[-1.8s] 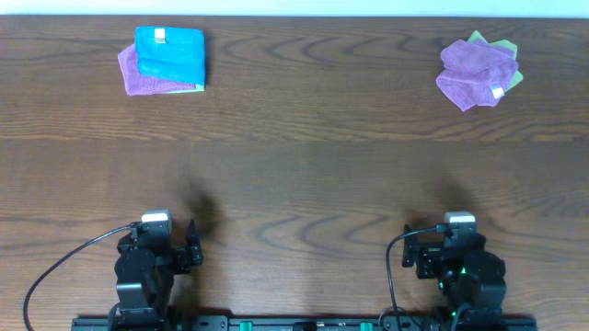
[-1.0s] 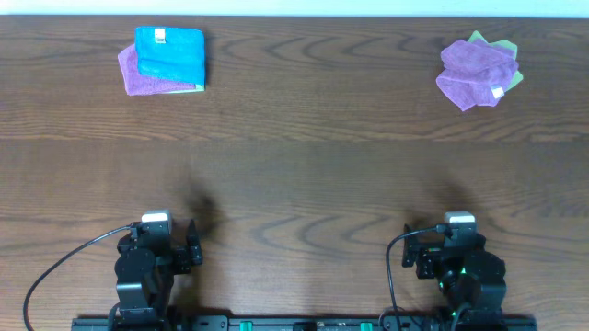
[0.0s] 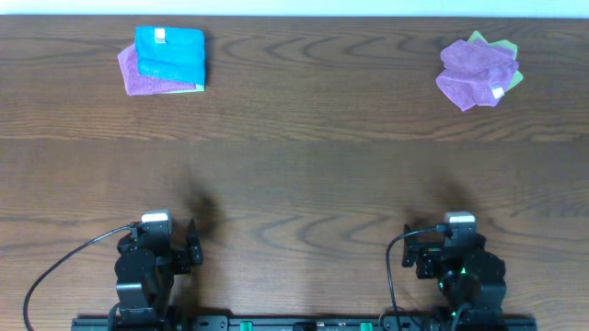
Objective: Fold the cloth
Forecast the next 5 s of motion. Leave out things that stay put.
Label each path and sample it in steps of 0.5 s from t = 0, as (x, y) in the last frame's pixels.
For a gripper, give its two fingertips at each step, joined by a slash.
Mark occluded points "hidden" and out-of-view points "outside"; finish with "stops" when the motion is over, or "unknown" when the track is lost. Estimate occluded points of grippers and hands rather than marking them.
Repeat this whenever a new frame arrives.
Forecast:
purple cloth: (476, 74) (476, 74) (476, 74) (476, 74) (476, 74) (476, 74) (476, 74) (473, 72) (472, 70) (423, 88) (347, 119)
robot's right gripper: (406, 227)/(452, 225) (411, 222)/(458, 222) (459, 150)/(510, 166) (474, 75)/(521, 93) (477, 49)/(523, 65) (487, 54)/(522, 77) (476, 57)/(504, 80) (478, 71)/(484, 76) (483, 59)/(483, 59) (429, 77)/(429, 77) (330, 119)/(330, 119)

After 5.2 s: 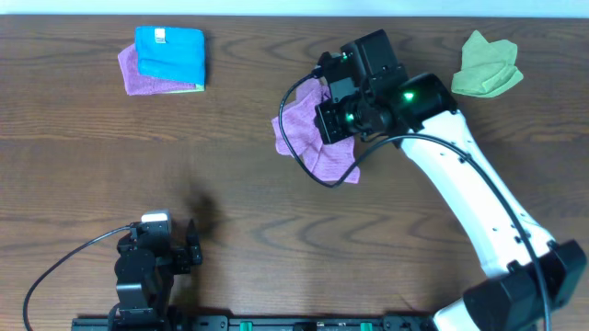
purple cloth: (318, 131) (319, 129) (319, 127) (319, 127) (319, 127) (319, 127) (318, 128) (314, 132) (310, 135) (306, 140) (299, 149)
robot's right gripper: (315, 122)/(315, 122) (342, 90)/(388, 82) (357, 101)/(398, 105) (333, 101)/(363, 101) (326, 102)/(349, 102) (325, 107)/(343, 106) (331, 112)/(331, 112) (325, 111)/(325, 111) (315, 116)/(317, 115) (313, 119)/(313, 119) (231, 190)/(242, 180)

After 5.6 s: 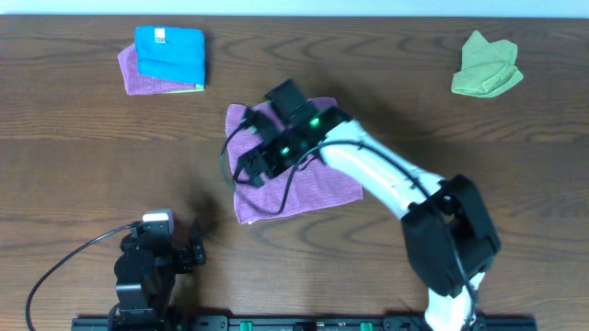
robot's left gripper: (152, 221)/(197, 220) (158, 204)/(203, 200) (199, 182)/(231, 166) (219, 199)/(243, 174) (229, 220)/(246, 191) (233, 219)/(246, 187) (247, 215)/(257, 192) (250, 201)/(250, 200) (253, 200)/(254, 199) (254, 197)/(255, 197) (249, 194)/(249, 194)
robot's right gripper: (237, 177)/(264, 161) (301, 148)/(330, 148) (339, 154)/(366, 158) (358, 156)/(385, 163) (358, 157)/(385, 164) (358, 157)/(385, 165) (358, 158)/(385, 165) (356, 168)/(383, 175) (347, 179)/(371, 187) (337, 193)/(339, 193) (354, 211)/(354, 211)

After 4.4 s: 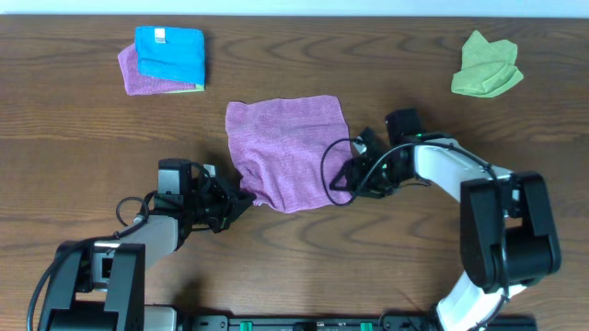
purple cloth: (291, 154) (295, 154) (305, 165) (308, 159) (309, 157) (308, 165) stops
robot's left gripper: (254, 197)/(255, 197) (248, 194)/(248, 193) (254, 219)/(254, 218) (255, 221)/(256, 220) (252, 175)/(252, 174) (241, 212)/(246, 207) (232, 235)/(251, 216) (248, 236)/(262, 215) (262, 238)/(278, 219) (273, 225)/(273, 224) (268, 211)/(268, 211)
robot's right gripper: (331, 187)/(345, 191) (353, 207)/(353, 207) (365, 212)/(365, 212) (380, 208)/(380, 208) (369, 190)/(369, 190) (369, 193)/(369, 193) (369, 195)/(369, 195) (369, 194)/(369, 194) (368, 194)/(368, 194) (367, 194)/(367, 194) (374, 204)/(374, 204)

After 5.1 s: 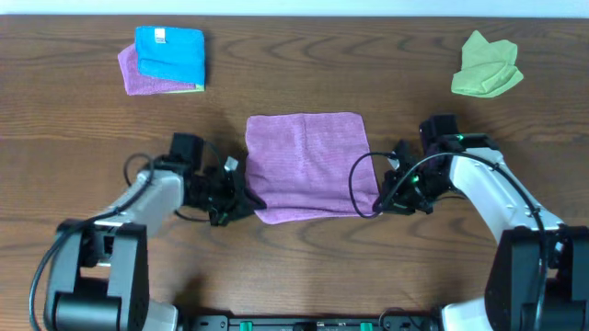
purple cloth: (309, 167) (298, 167) (295, 155) (294, 143) (291, 140) stops
robot's left gripper: (264, 207)/(265, 206) (248, 199)/(248, 199) (245, 175)/(245, 175) (239, 146)/(240, 146) (243, 131)/(244, 131) (243, 124)/(243, 124) (245, 128)/(245, 128) (240, 128)/(243, 125) (234, 114)/(237, 110) (229, 112)/(232, 107) (228, 112)/(231, 108)
robot's right gripper: (374, 208)/(374, 208) (364, 209)/(364, 209) (357, 172)/(357, 172) (346, 139)/(346, 139) (351, 123)/(351, 123) (349, 126)/(349, 126) (348, 129)/(348, 129) (346, 130)/(355, 130) (349, 139)/(358, 140) stops

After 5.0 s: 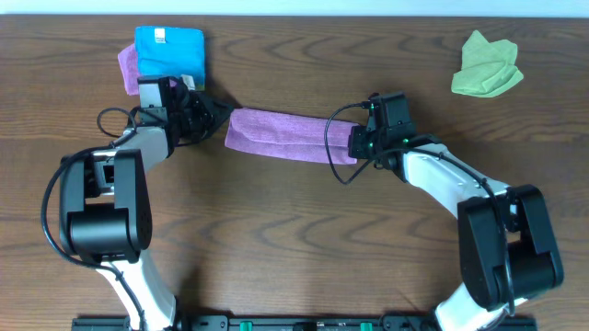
robot's left gripper: (228, 112)/(231, 108) (231, 116)/(235, 109) (235, 115)/(237, 112) (221, 114)/(223, 108) (226, 123)/(233, 110) (234, 124)/(243, 111) (237, 121)/(246, 110) (246, 122)/(252, 112) (234, 118)/(237, 111) (221, 117)/(222, 107) (253, 94)/(253, 94)
robot's right gripper: (351, 139)/(357, 140) (351, 139)/(356, 140) (353, 143)/(356, 144) (336, 142)/(372, 147) (336, 131)/(373, 137) (337, 127)/(374, 133) (337, 127)/(374, 133) (337, 130)/(375, 136) (338, 135)/(376, 141) (338, 135)/(376, 142) (334, 136)/(369, 149)

